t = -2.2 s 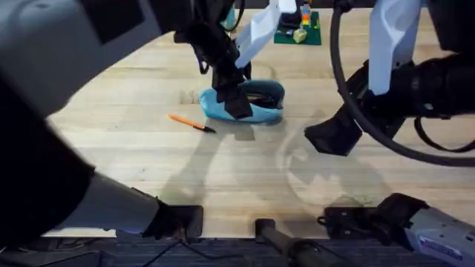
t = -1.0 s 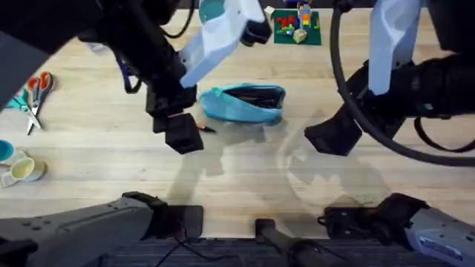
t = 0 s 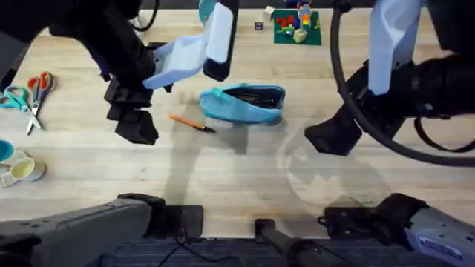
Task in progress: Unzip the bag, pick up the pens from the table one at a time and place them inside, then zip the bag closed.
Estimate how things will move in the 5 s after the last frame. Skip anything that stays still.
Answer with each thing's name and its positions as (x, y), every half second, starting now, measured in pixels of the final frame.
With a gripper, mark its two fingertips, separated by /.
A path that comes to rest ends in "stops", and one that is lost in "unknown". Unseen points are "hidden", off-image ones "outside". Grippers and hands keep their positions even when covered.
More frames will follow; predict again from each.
orange pen with black tip: (192, 124) (192, 124) (192, 124) (192, 124) (192, 124) (192, 125) (191, 127) (189, 133) (189, 120) (192, 108) (193, 113)
robot's left gripper: (171, 94)/(160, 133) (176, 94)/(162, 126) (189, 104)/(176, 133) (195, 113)/(182, 141) (197, 113)/(185, 141) (192, 121)/(187, 131) (189, 128)/(189, 129) (188, 129)/(188, 129) (186, 120)/(186, 120) (188, 104)/(188, 104) (186, 113)/(186, 113)

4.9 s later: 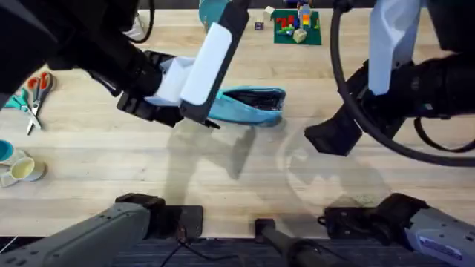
orange pen with black tip: (192, 116) (196, 104) (218, 102) (230, 101) (242, 99) (254, 97) (257, 98) (257, 98) (255, 99) (255, 101) (255, 104)
robot's left gripper: (187, 113)/(187, 113) (190, 103)/(190, 104) (210, 101)/(210, 101) (234, 90)/(234, 90) (248, 97)/(248, 97) (252, 96)/(252, 97) (257, 101)/(257, 101) (254, 98)/(254, 98) (253, 100)/(253, 100) (254, 96)/(253, 105) (253, 88)/(251, 117)

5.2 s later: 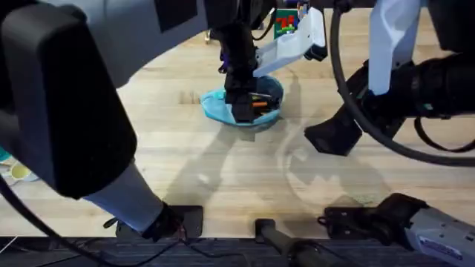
robot's left gripper: (252, 88)/(250, 118) (252, 79)/(248, 110) (258, 65)/(250, 99) (245, 67)/(237, 101) (225, 68)/(217, 107) (207, 81)/(204, 120) (181, 75)/(182, 115) (175, 69)/(179, 107) (177, 68)/(181, 104) stops
robot's right gripper: (308, 126)/(338, 91) (308, 126)/(338, 91) (308, 126)/(338, 91) (308, 126)/(338, 91) (308, 126)/(338, 91) (308, 126)/(338, 91) (308, 126)/(338, 91) (308, 126)/(338, 91) (308, 126)/(338, 91) (314, 136)/(343, 102) (317, 140)/(341, 100)

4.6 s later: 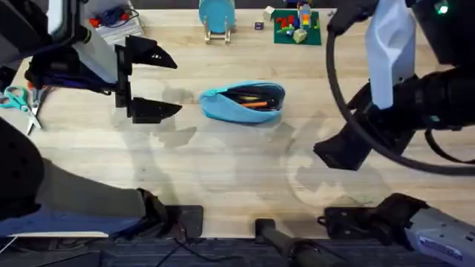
robot's right gripper: (317, 142)/(346, 107) (315, 141)/(338, 102) (290, 120)/(320, 88) (264, 107)/(294, 86) (247, 97)/(277, 81) (240, 85)/(270, 65) (236, 78)/(264, 50) (222, 90)/(242, 52) (215, 88)/(226, 41) (218, 97)/(221, 53) (220, 107)/(220, 67)

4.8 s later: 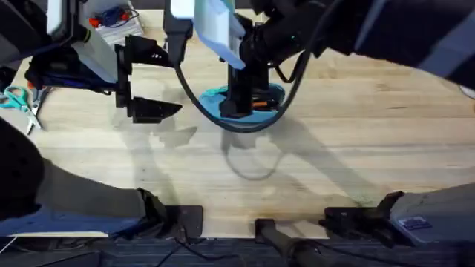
robot's right gripper: (219, 103)/(220, 61) (219, 107)/(219, 67) (212, 108)/(215, 73) (210, 107)/(214, 74) (209, 106)/(214, 74) (209, 107)/(215, 81) (210, 99)/(213, 87) (211, 92)/(211, 92) (211, 93)/(211, 93) (216, 94)/(216, 94) (220, 96)/(220, 96)

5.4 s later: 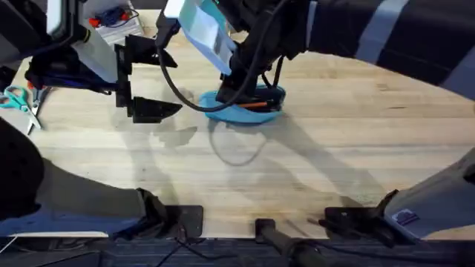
robot's left gripper: (177, 67)/(181, 103) (190, 69)/(191, 106) (191, 68)/(193, 105) (191, 67)/(193, 103) (195, 74)/(197, 106) (198, 77)/(199, 106) (206, 76)/(207, 106) (208, 76)/(209, 106) (208, 91)/(208, 93) stops
robot's right gripper: (220, 96)/(220, 96) (220, 96)/(220, 96) (220, 96)/(220, 96) (220, 96)/(220, 96) (220, 96)/(220, 96) (220, 96)/(220, 96) (220, 96)/(220, 96) (220, 96)/(220, 96) (220, 96)/(220, 96) (221, 96)/(221, 96) (233, 98)/(233, 98)

